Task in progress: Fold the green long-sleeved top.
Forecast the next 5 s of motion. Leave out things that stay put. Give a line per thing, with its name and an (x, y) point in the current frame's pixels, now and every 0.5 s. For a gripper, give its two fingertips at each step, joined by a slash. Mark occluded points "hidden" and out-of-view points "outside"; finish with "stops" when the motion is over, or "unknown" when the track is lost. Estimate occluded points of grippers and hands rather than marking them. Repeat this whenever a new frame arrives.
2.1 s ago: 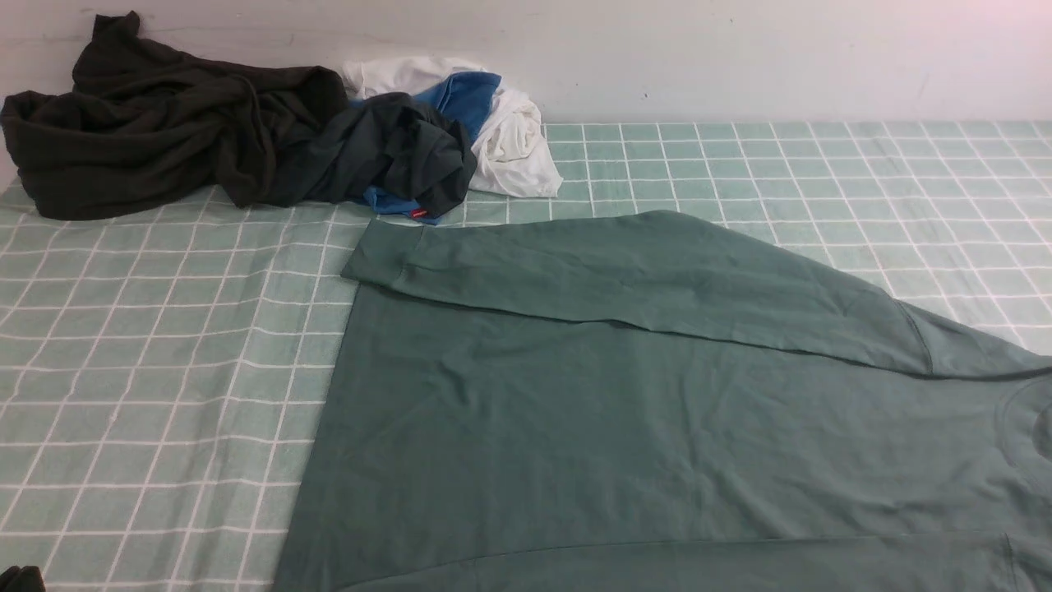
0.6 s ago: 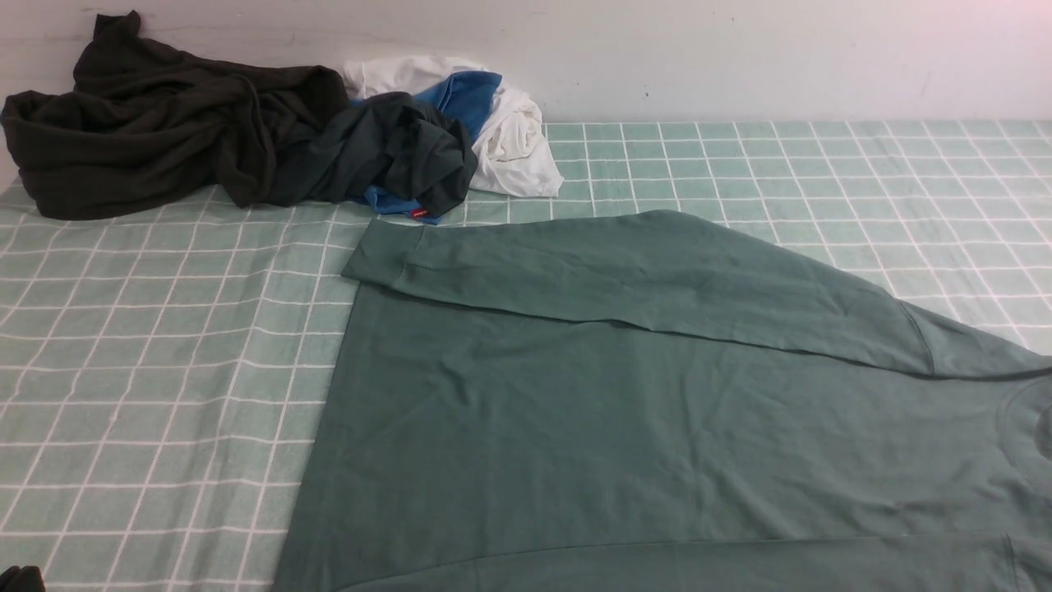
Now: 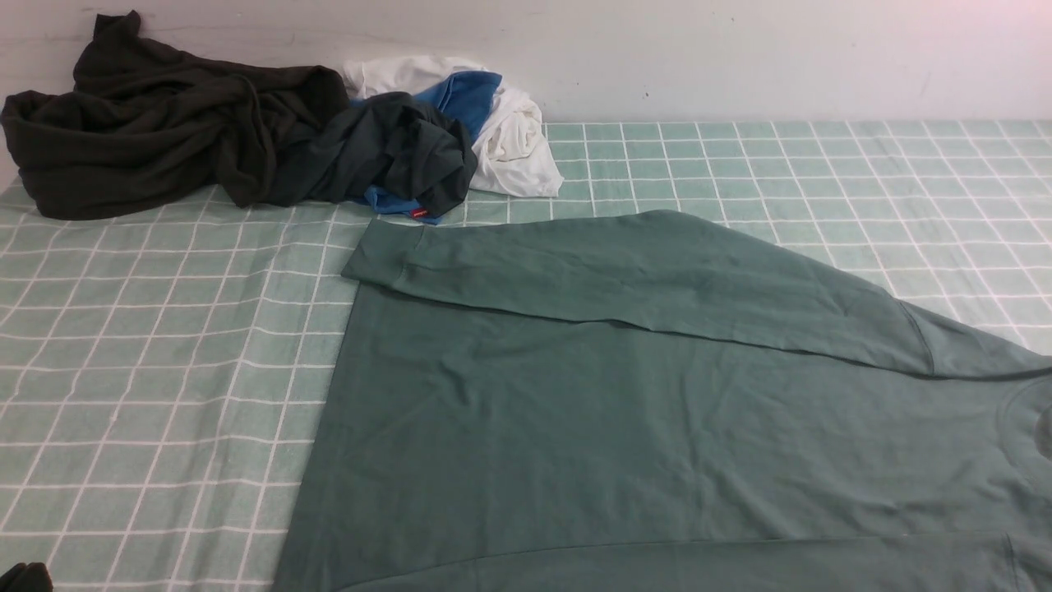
robot's left gripper: (37, 590)/(37, 590) (116, 572)/(116, 572) (92, 529)/(92, 529) (66, 474)/(67, 475) (298, 579)/outside outside (394, 395)/(394, 395) (424, 314)/(437, 327) (345, 242)/(391, 255) (358, 266)/(384, 268) (374, 218)/(377, 219)
robot's right gripper: outside outside outside outside outside (942, 540)/(942, 540) (933, 548)/(935, 547) (945, 526)/(953, 522) (919, 482)/(944, 471) (898, 441)/(924, 429) (901, 446)/(927, 434)

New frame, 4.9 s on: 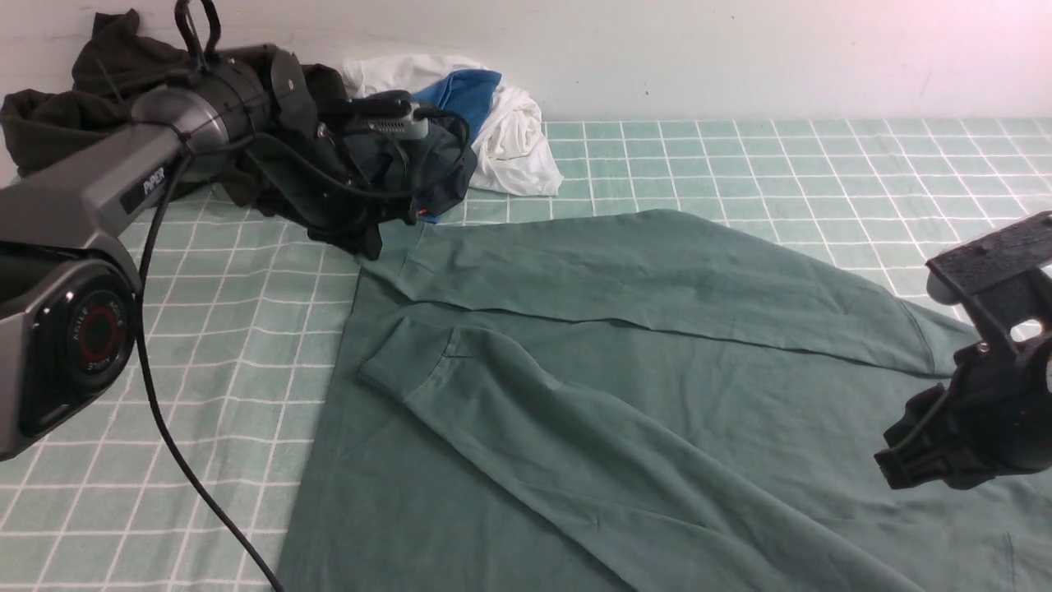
green long-sleeved top: (669, 434) (667, 429) (667, 429) (665, 447) (664, 452) (664, 452) (652, 457) (638, 462) (612, 470) (612, 470) (605, 447)
robot's left gripper: (373, 253)/(376, 253) (351, 183)/(359, 185) (362, 169)/(364, 169) (340, 470)/(342, 471) outside outside outside outside outside outside (189, 517)/(190, 519)
robot's right gripper: (900, 444)/(926, 433) (901, 447)/(927, 436) (901, 447)/(927, 436) (944, 432)/(974, 420) outside outside outside outside outside outside (932, 422)/(933, 419)

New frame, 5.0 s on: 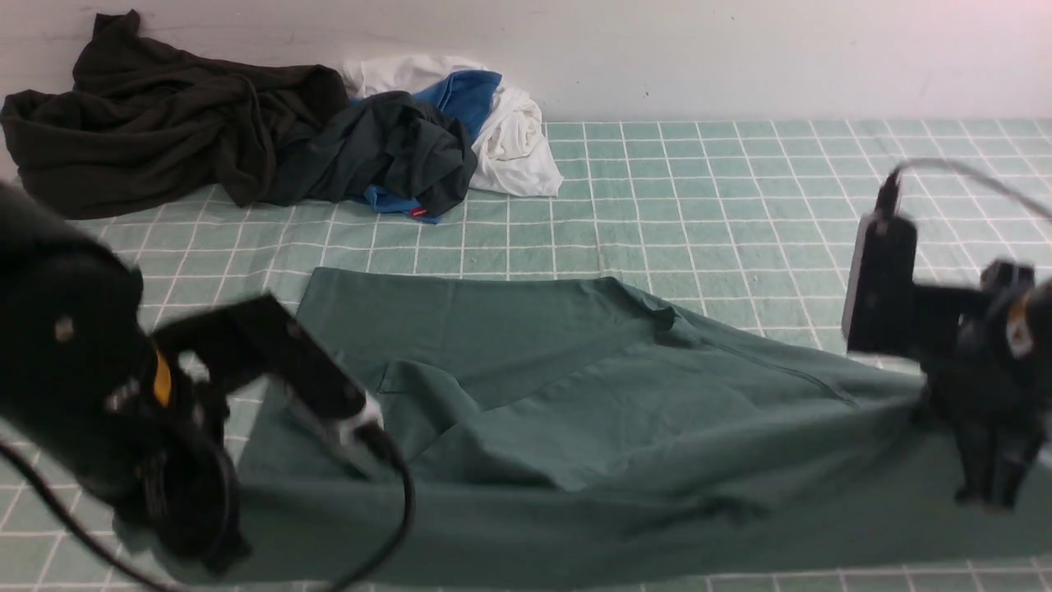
green long-sleeved top: (605, 447) (621, 354) (621, 370) (621, 372) (621, 372) (614, 368) (564, 356) (487, 370) stops
robot's left gripper: (189, 517)/(190, 519) (279, 217)/(281, 219) (288, 214)/(323, 234) (358, 162)/(364, 165) (326, 266)/(326, 266) (181, 412)/(181, 412) (75, 506)/(75, 506) (0, 553)/(0, 553) outside outside outside
robot's right gripper: (932, 422)/(933, 419) (856, 252)/(857, 249) (889, 227)/(935, 208) (1013, 346)/outside (989, 425)/outside outside (661, 178)/(664, 176) (313, 287)/(343, 273) (408, 407)/(452, 370) (418, 336)/(461, 297) (570, 218)/(589, 203)

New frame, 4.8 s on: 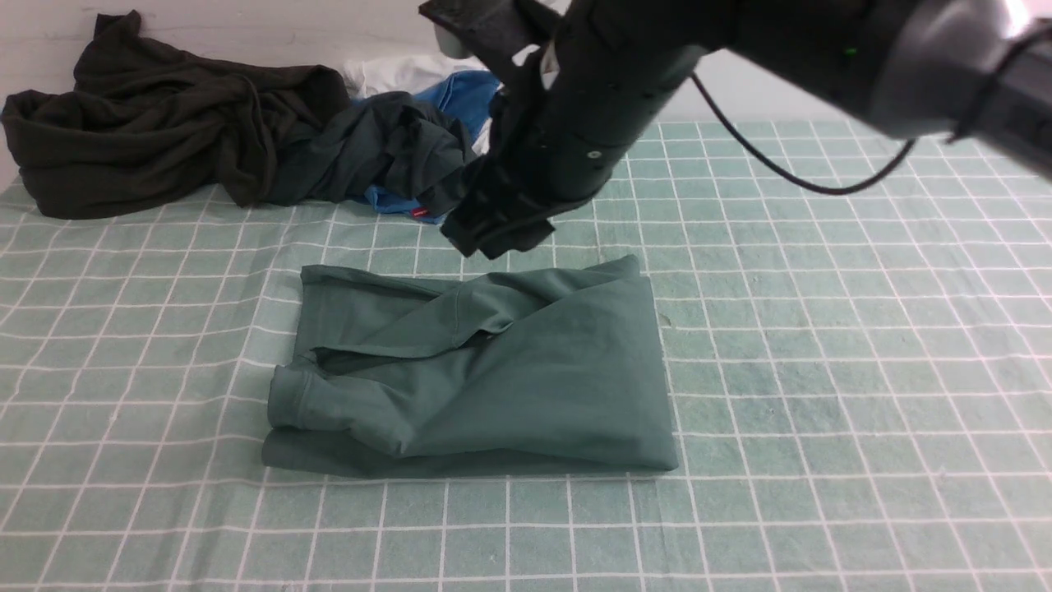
robot's left gripper: outside outside outside outside outside outside outside outside outside (31, 590)/(31, 590) (31, 590)/(31, 590)
robot's right gripper: (479, 239)/(513, 212) (785, 266)/(785, 265) outside outside outside outside stops

